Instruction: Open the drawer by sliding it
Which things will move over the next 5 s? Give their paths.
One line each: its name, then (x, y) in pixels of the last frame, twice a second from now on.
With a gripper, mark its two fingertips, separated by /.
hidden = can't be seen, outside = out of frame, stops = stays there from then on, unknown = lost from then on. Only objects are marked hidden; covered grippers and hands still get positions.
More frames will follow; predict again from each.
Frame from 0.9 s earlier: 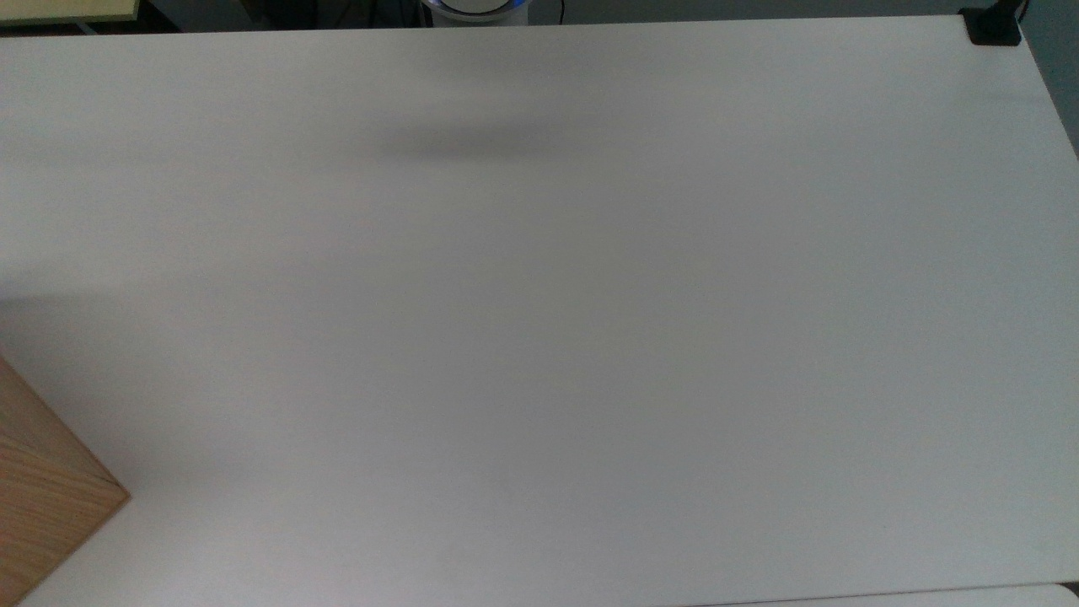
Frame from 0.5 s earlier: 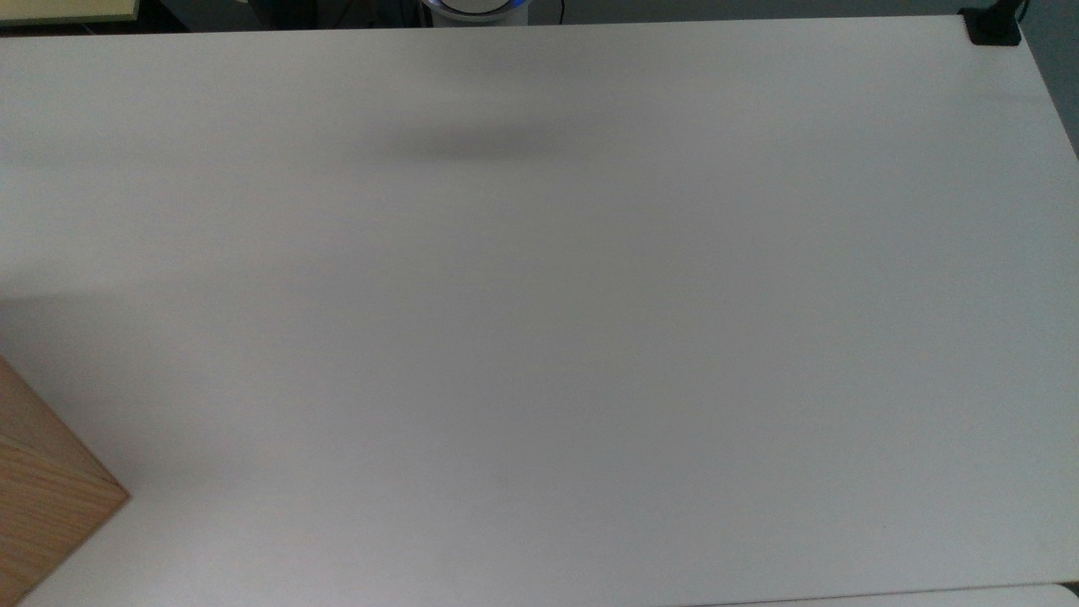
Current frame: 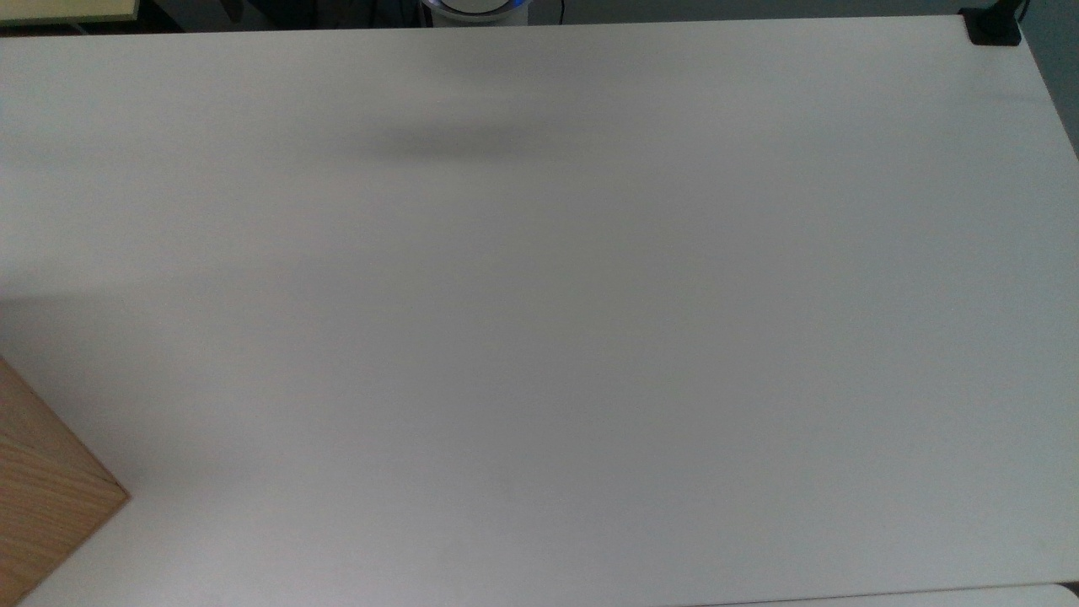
gripper: (244, 19)/(342, 17) (227, 20)/(325, 16) (216, 20)/(314, 12) (200, 31)/(297, 10) (56, 81)/(171, 69) outside/(17, 194) outside outside outside outside outside

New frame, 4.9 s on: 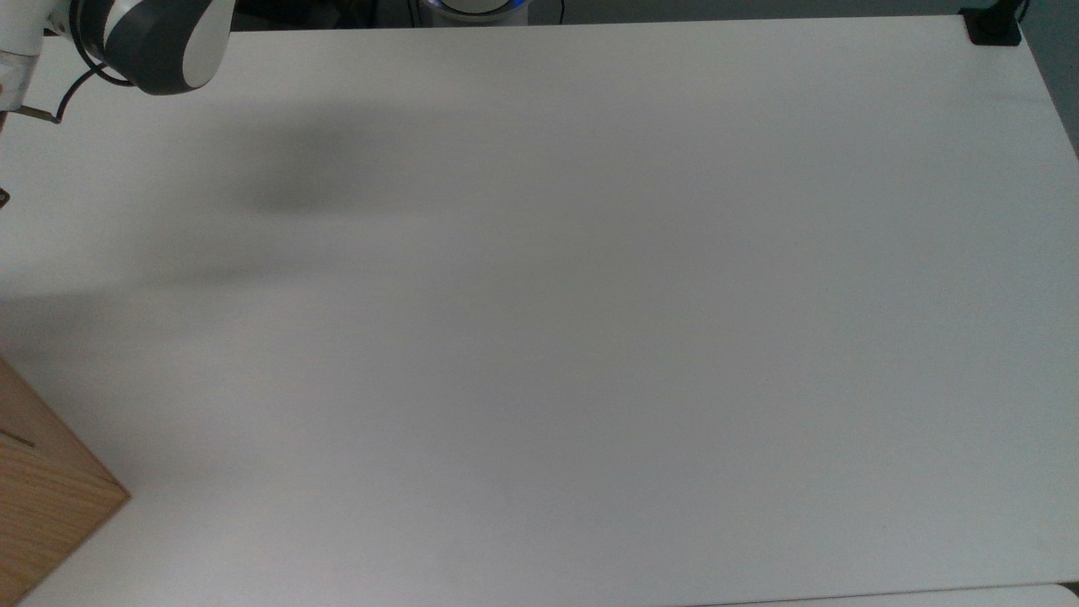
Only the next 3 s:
wooden drawer with black handle: (12, 416) (25, 362) (55, 276) stops
gripper: outside outside (36, 128)/(49, 126) (104, 41)/(110, 39) (250, 62)/(279, 53) (303, 61)/(377, 57) (326, 64)/(418, 59)

